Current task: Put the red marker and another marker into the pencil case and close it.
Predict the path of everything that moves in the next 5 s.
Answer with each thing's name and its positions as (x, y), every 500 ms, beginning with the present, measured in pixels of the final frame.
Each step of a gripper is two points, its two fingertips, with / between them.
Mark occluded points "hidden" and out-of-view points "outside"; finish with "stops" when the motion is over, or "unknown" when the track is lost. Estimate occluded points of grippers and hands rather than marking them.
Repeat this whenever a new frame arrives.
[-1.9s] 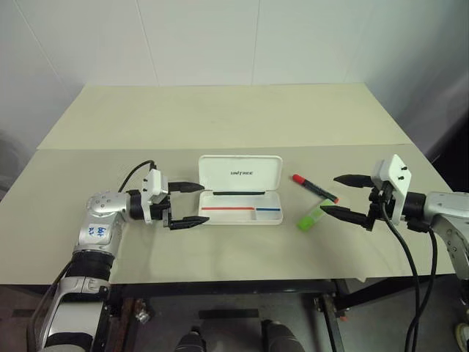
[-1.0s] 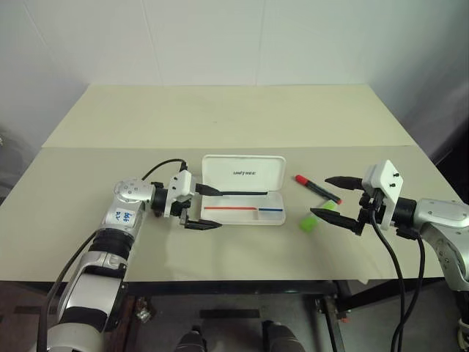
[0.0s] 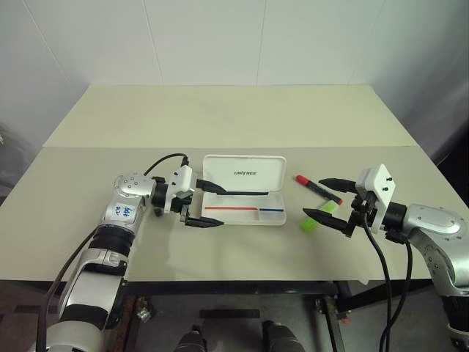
white pencil case: (245, 190) (245, 190) (245, 190) (248, 190) (245, 181) (245, 187) (247, 198) (244, 199) (243, 199) (240, 199) (237, 200)
left gripper: (227, 191)/(224, 223) (231, 208)/(224, 239) (229, 214)/(222, 243) (226, 215)/(225, 226) (222, 210)/(223, 216) (224, 219)/(226, 225) (227, 230)/(228, 236) (229, 223)/(229, 247) (228, 222)/(226, 258) (213, 189)/(216, 223) (199, 187)/(201, 221)
right gripper: (318, 181)/(302, 209) (320, 185)/(303, 212) (321, 187)/(303, 214) (323, 186)/(305, 213) (324, 186)/(307, 213) (326, 183)/(309, 210) (326, 181)/(310, 209) (326, 182)/(310, 210) (325, 182)/(311, 210) (327, 169)/(310, 193) (320, 173)/(303, 191)

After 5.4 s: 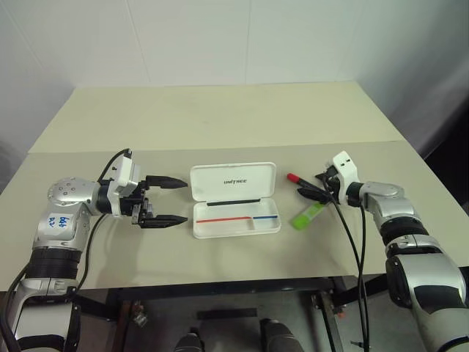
red-capped black marker: (310, 188) (314, 184) (315, 158) (289, 158) (244, 195) (233, 199) (234, 206) (236, 212) (239, 213) stops
left gripper: (188, 185)/(188, 219) (189, 183)/(189, 219) (189, 184)/(189, 220) (188, 189)/(189, 224) (186, 196)/(186, 231) (182, 199)/(183, 233) (180, 198)/(182, 232) (185, 197)/(186, 231) (195, 194)/(195, 228) (205, 192)/(204, 225) (209, 193)/(207, 226)
right gripper: (314, 176)/(297, 190) (312, 176)/(303, 185) (310, 153)/(306, 159) (285, 153)/(283, 160) (240, 191)/(239, 199) (228, 195)/(227, 203) (227, 192)/(228, 216) (245, 191)/(241, 219) (288, 194)/(272, 211) (330, 197)/(302, 203) (344, 202)/(310, 203)

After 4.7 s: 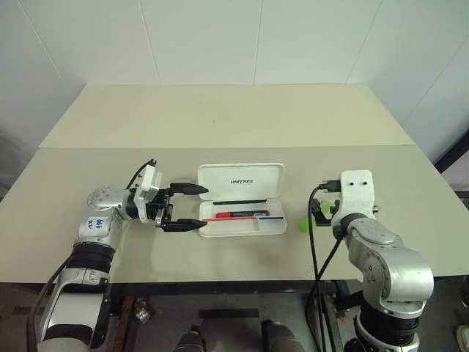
green highlighter: (317, 216) (315, 215) (314, 215) (319, 209) (309, 205) (280, 201) (251, 197) (235, 212) (222, 219) (227, 226) (228, 226)
left gripper: (209, 191)/(208, 224) (208, 195)/(207, 228) (207, 200)/(205, 234) (207, 201)/(205, 235) (202, 199)/(200, 233) (190, 193)/(190, 226) (178, 186)/(180, 219) (178, 191)/(180, 223) (179, 195)/(179, 230) (178, 194)/(178, 229) (175, 199)/(179, 232)
right gripper: (347, 198)/(314, 200) (341, 204)/(308, 204) (333, 210)/(302, 208) (328, 208)/(310, 208) (312, 204)/(301, 207) (277, 197)/(271, 207) (243, 190)/(240, 206) (228, 207)/(229, 222) (216, 210)/(217, 228) (218, 209)/(221, 236) (221, 203)/(223, 237)

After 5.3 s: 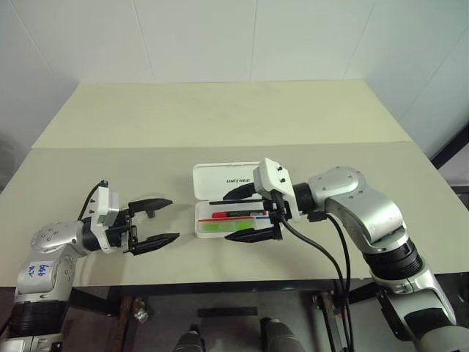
small purple-grey eraser: (150, 210) (151, 209) (152, 208) (152, 208) (151, 198) (170, 151) (222, 185) (246, 203) (261, 211) (276, 220) (276, 220)
left gripper: (173, 202)/(180, 235) (148, 195)/(171, 210) (132, 197)/(165, 199) (141, 204)/(162, 205) (145, 195)/(156, 196) (171, 146)/(178, 152) (225, 180)/(228, 188) (248, 196)/(252, 208) (262, 201)/(267, 218) (276, 207)/(283, 227) (255, 183)/(261, 202)
right gripper: (223, 198)/(224, 238) (235, 188)/(234, 225) (243, 180)/(241, 216) (244, 178)/(243, 214) (252, 178)/(251, 214) (280, 187)/(276, 222) (312, 209)/(305, 241) (321, 210)/(313, 242) (323, 206)/(316, 237) (326, 202)/(318, 233) (322, 193)/(314, 226)

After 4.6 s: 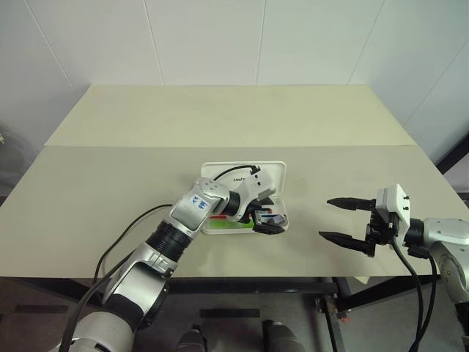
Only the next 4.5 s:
white pencil case: (245, 198) (245, 198) (246, 198) (245, 198) (244, 198) (242, 204) (243, 214) stops
left gripper: (275, 204)/(285, 230) (250, 178)/(255, 195) (225, 153)/(226, 159) (204, 142)/(204, 144) (203, 153)/(203, 155) (213, 173)/(213, 175) (223, 195)/(222, 197) (231, 206)/(230, 208) (241, 181)/(240, 183) (217, 173)/(218, 197)
right gripper: (326, 202)/(318, 233) (321, 191)/(313, 224) (315, 181)/(307, 214) (316, 179)/(308, 211) (318, 177)/(314, 208) (317, 172)/(315, 203) (317, 165)/(316, 197) stops

